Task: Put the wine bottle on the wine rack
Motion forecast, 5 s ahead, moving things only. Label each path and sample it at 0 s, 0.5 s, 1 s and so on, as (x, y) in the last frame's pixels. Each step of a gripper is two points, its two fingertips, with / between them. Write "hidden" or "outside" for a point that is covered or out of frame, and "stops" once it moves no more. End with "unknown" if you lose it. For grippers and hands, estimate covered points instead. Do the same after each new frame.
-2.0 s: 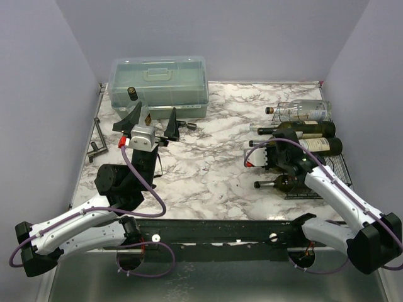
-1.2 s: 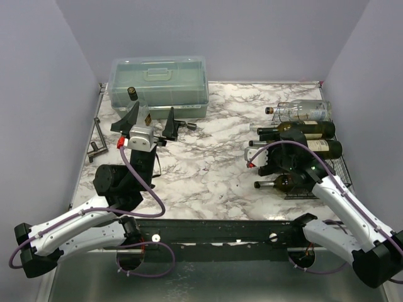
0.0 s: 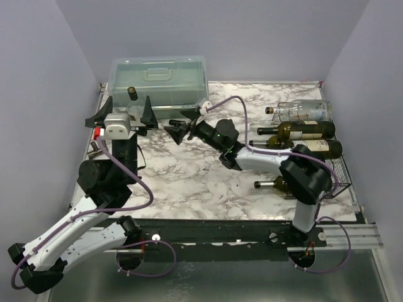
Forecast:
clear glass bottle with dark cap and orange label: (140, 116) (140, 116) (140, 116) (140, 116) (140, 116) (141, 118) (145, 122) (150, 126) (166, 132) (185, 133) (186, 134)
robot's left gripper: (112, 96)/(147, 95) (98, 97)/(134, 94) (109, 91)/(141, 86) (98, 85)/(124, 75) (101, 86)/(125, 79) (116, 87)/(132, 83) (125, 90)/(132, 89) (133, 95)/(140, 94) (163, 101)/(170, 102) (177, 108)/(184, 109) (179, 108)/(186, 110)
robot's right gripper: (165, 127)/(180, 111) (141, 120)/(156, 106) (144, 138)/(158, 123) (162, 150)/(176, 135) (168, 153)/(182, 137) (169, 152)/(183, 137) (171, 150)/(186, 136) (170, 148)/(186, 134) (164, 141)/(180, 128) (173, 138)/(192, 128) (173, 139)/(191, 129)

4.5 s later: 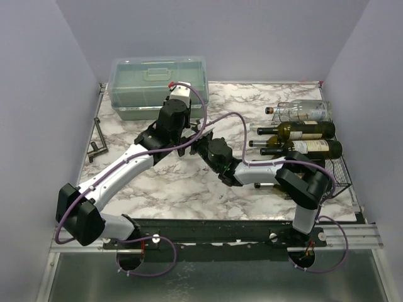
clear glass bottle with dark cap and orange label: (185, 133) (186, 134) (187, 135) (190, 137) (202, 141) (224, 145) (268, 164) (286, 173) (299, 171) (308, 167) (310, 168)
robot's left gripper: (177, 108)/(184, 109) (179, 108)/(186, 110) (180, 109)/(187, 110) (160, 95)/(187, 98) (135, 92)/(165, 91) (130, 93)/(160, 91) (132, 93)/(163, 92) (133, 95)/(164, 94) (133, 97)/(164, 97) (132, 98)/(164, 99) (135, 98)/(167, 100)
robot's right gripper: (173, 138)/(192, 128) (173, 139)/(191, 129) (175, 136)/(187, 127) (179, 142)/(191, 132) (184, 142)/(194, 128) (212, 153)/(214, 134) (262, 170)/(263, 151) (282, 179)/(284, 160) (290, 181)/(292, 164) (304, 172)/(307, 156) (305, 177)/(307, 160)

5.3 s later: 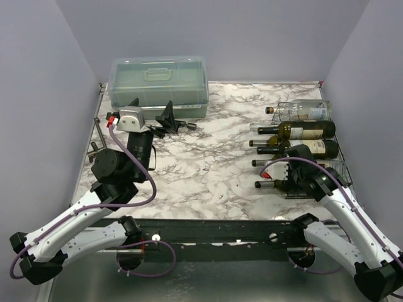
robot's left gripper: (139, 98)/(170, 101) (145, 97)/(176, 100) (150, 97)/(179, 100) (147, 98)/(177, 100) (146, 98)/(176, 99) (146, 98)/(176, 99) (145, 98)/(175, 99) (146, 99)/(176, 100) (147, 98)/(176, 100) (138, 86)/(170, 87) (114, 76)/(148, 75)
robot's right gripper: (304, 178)/(306, 159) (299, 179)/(300, 155) (296, 180)/(298, 157) (296, 182)/(301, 159) (284, 191)/(287, 168) (279, 174)/(284, 158) (295, 175)/(301, 160) (294, 182)/(301, 158) (288, 170)/(305, 148) (305, 124)/(337, 119) (342, 111)/(371, 114)

